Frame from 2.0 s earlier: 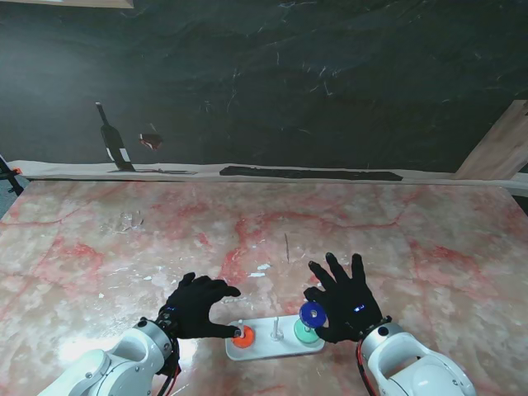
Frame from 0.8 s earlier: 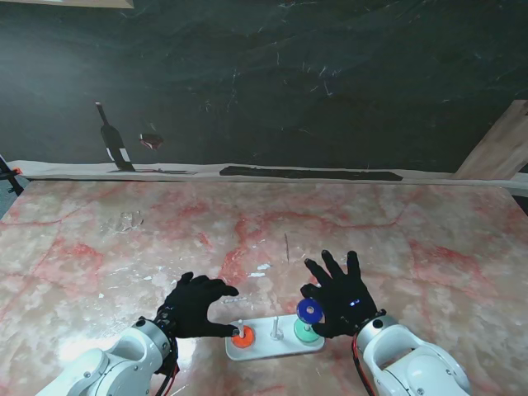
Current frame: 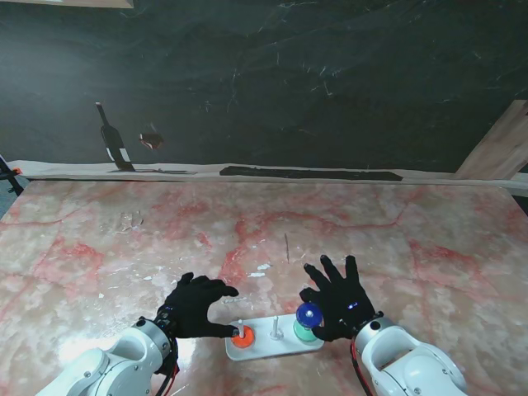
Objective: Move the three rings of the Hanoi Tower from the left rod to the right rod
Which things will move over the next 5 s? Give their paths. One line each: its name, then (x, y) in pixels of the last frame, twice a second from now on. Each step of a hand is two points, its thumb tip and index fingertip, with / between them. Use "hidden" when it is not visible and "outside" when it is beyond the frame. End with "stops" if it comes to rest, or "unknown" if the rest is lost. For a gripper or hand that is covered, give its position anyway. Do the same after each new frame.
blue ring: (309, 315) (308, 326) stops
left hand: (237, 332)/(237, 293) (238, 332)/(237, 293) (237, 338)/(237, 292) (235, 354)/(233, 298) (238, 362)/(236, 304) (243, 358)/(244, 308) (244, 356)/(245, 311) (245, 354)/(246, 314) (246, 353)/(246, 316) (245, 350)/(244, 315) (245, 348)/(244, 316)
right hand: (314, 330)/(303, 295) (314, 335)/(299, 293) (314, 322)/(308, 280) (311, 301)/(314, 266) (310, 293)/(316, 265) (314, 291)/(320, 264) stops

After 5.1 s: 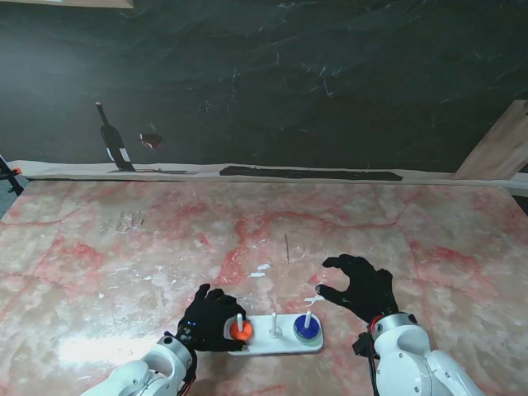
orange ring: (241, 331) (241, 331) (240, 332) (239, 332) (241, 328) (238, 323) (241, 317) (250, 314) (276, 309) (297, 307) (305, 308)
left hand: (245, 347)/(243, 316) (245, 347)/(243, 316) (245, 349)/(243, 318) (244, 350)/(243, 318) (245, 346)/(243, 314) (243, 342)/(241, 309) (245, 336)/(243, 301) (255, 333)/(253, 298) (279, 329)/(279, 293) (300, 326)/(301, 292) (308, 326)/(309, 293)
right hand: (317, 288)/(324, 264) (317, 289)/(323, 265) (317, 289)/(323, 265) (317, 288)/(323, 265) (317, 288)/(323, 265) (317, 288)/(323, 265) (317, 288)/(323, 265) (319, 288)/(325, 265) (324, 288)/(330, 266) (331, 289)/(337, 267) (335, 289)/(342, 268)

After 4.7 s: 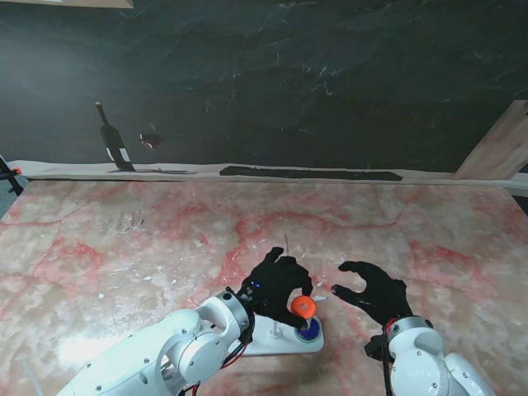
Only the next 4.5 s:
orange ring: (303, 307) (306, 309) (309, 311) (309, 315) (308, 321) stops
left hand: (306, 326)/(307, 292) (309, 327)/(311, 294) (311, 328)/(313, 296) (310, 330)/(317, 294) (299, 324)/(309, 279) (279, 302)/(278, 255) (234, 294)/(228, 259) (215, 293)/(209, 264) (212, 294)/(205, 266) (211, 295)/(204, 268)

